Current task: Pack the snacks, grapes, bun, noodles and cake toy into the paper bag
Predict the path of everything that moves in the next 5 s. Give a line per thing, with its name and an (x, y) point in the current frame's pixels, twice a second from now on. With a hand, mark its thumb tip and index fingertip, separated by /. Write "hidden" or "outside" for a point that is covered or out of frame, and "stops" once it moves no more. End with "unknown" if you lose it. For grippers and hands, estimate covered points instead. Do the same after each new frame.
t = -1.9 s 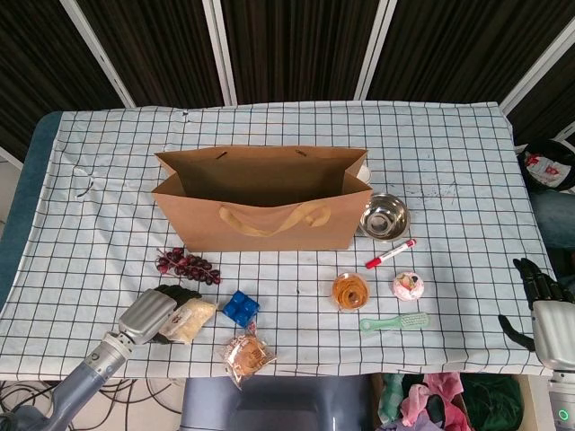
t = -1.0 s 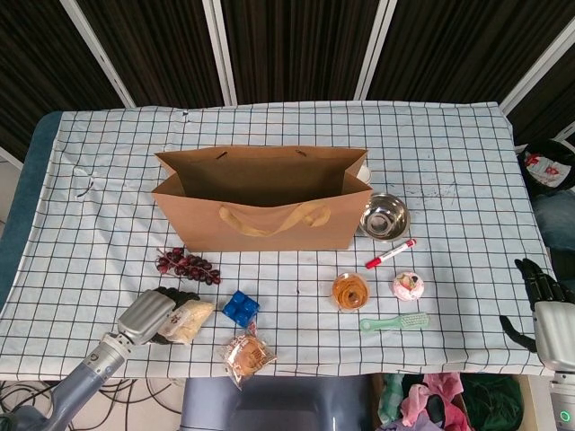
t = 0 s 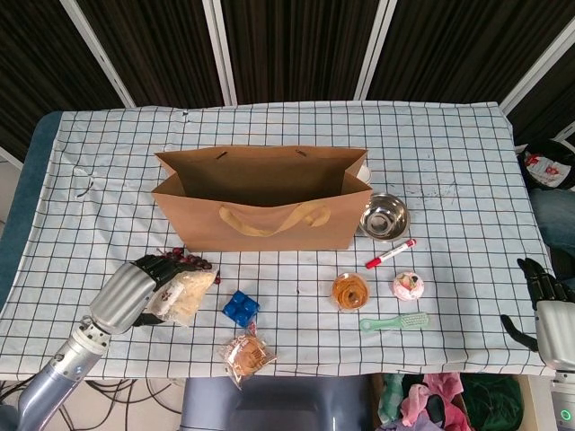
clear packet of pale snacks: (181, 295) (208, 234) (261, 155) (279, 165) hidden hidden hidden hidden hidden hidden hidden
left robot hand: (164, 321)/(194, 268) (187, 264)/(221, 203) (243, 189)/(276, 119) (260, 189)/(284, 112) (207, 209)/(223, 130) (123, 266)/(120, 197) (140, 286)/(145, 230) (171, 286)/(180, 241) (171, 291)/(183, 251) (175, 296)/(189, 258) (183, 298)/(199, 260)
right robot hand: (502, 316)/(518, 260) (503, 317)/(517, 260) (517, 313)/(537, 258) (519, 313)/(540, 257) (515, 313)/(534, 258) stops

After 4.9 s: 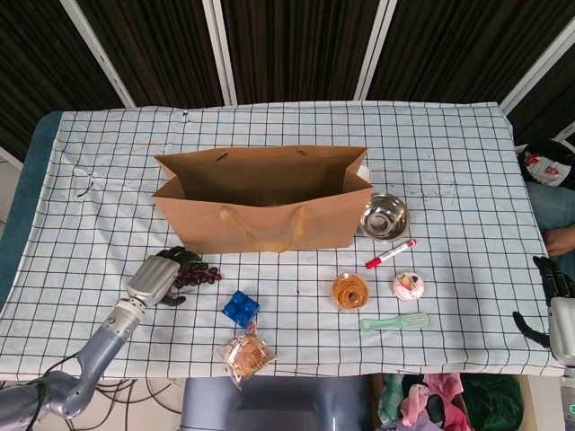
bunch of red grapes: (189, 276) (188, 277) (188, 279) (186, 280) (187, 282) (182, 282) (181, 278) (181, 270) (199, 223) (227, 169) (235, 182)
left robot hand: (185, 298)/(200, 260) (177, 297)/(196, 260) (176, 297)/(195, 261) (175, 297)/(192, 266) (174, 297)/(187, 272) (169, 293)/(181, 272) (169, 287)/(180, 266) (169, 279)/(181, 252) (184, 235)/(198, 201) (211, 183)/(228, 143) (224, 193)/(253, 139)

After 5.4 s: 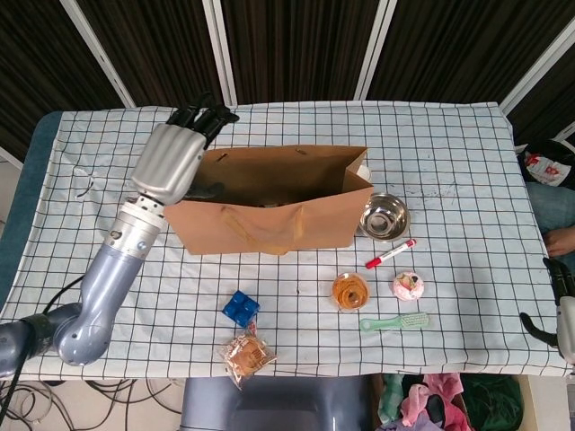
wrapped bun: (247, 356) (247, 356) (247, 356) (247, 356) (247, 356) (247, 356) (249, 357) (254, 357) (258, 349) (254, 298) (240, 214)
left robot hand: (222, 187)/(238, 119) (169, 207)/(180, 139) (119, 314)/(135, 260) (171, 356)/(207, 309) (213, 366)/(261, 328) (222, 370)/(273, 335) (228, 369)/(277, 335) (234, 366)/(278, 335) (241, 356)/(274, 331) (233, 308)/(269, 275) (218, 233)/(249, 185)
right robot hand: (522, 314)/(544, 259) (526, 313)/(549, 259) (526, 313)/(551, 259) (528, 313)/(554, 259) (529, 312)/(558, 259) stops

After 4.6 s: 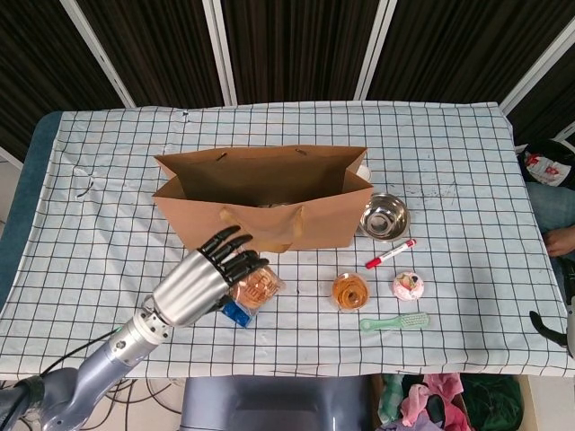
wrapped bun: (253, 286) (236, 196) (253, 197) hidden hidden (273, 208) stops
clear cup of orange noodles: (350, 292) (350, 292) (350, 292) (350, 292) (350, 292) (350, 292) (350, 292) (350, 292) (350, 292) (349, 291) (364, 286)
left robot hand: (231, 297)/(268, 262) (215, 216)/(244, 166) (224, 199)/(251, 136) (227, 190)/(258, 120) (159, 247)/(173, 181) (90, 303)/(87, 239) (67, 321)/(55, 255) (65, 319)/(50, 253) stops
right robot hand: (532, 312)/(563, 260) (530, 312)/(562, 260) (532, 312)/(565, 260) (533, 312)/(566, 260) (519, 313)/(542, 259) (494, 317)/(502, 259) (424, 326)/(404, 268) (373, 323)/(346, 269) (353, 314)/(325, 264) (346, 310)/(328, 276) (364, 306)/(349, 268)

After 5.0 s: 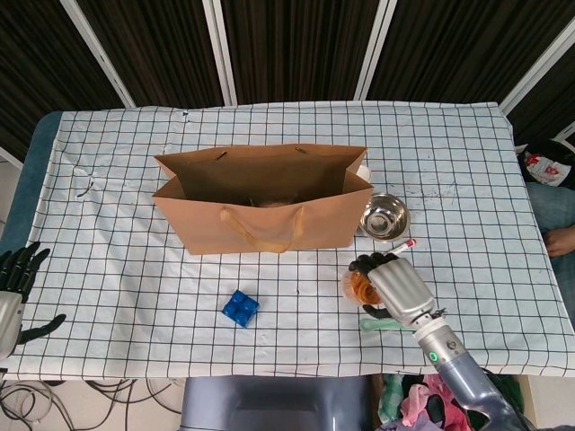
clear cup of orange noodles: (364, 286) (441, 245) (416, 185) (318, 158) (302, 171) (315, 199) (318, 205) stops
right robot hand: (364, 306)/(349, 268) (438, 273)/(438, 224) (411, 215)/(412, 160) (319, 186)/(308, 131) (298, 196)/(280, 128) (363, 189)/(364, 104) (417, 242)/(418, 166) (444, 301)/(438, 238) (417, 306)/(406, 250) (410, 302)/(400, 258) (407, 294)/(399, 259)

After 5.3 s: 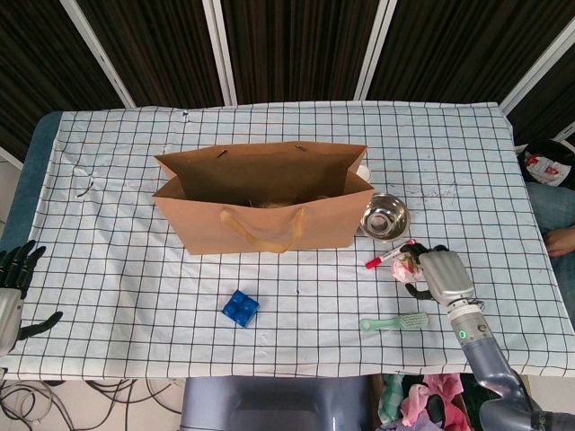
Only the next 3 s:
pink toy cake: (408, 268) (460, 205) (377, 173) (300, 173) (294, 199) hidden hidden
left robot hand: (61, 313)/(45, 248) (63, 315)/(46, 249) (60, 314)/(42, 248) (55, 313)/(36, 247) (51, 313)/(29, 247) (47, 312)/(23, 245) (42, 312)/(15, 244)
right robot hand: (407, 285)/(401, 251) (450, 228)/(458, 179) (373, 197)/(369, 146) (304, 188)/(290, 129) (316, 194)/(305, 113) (400, 207)/(406, 125) (481, 304)/(488, 237)

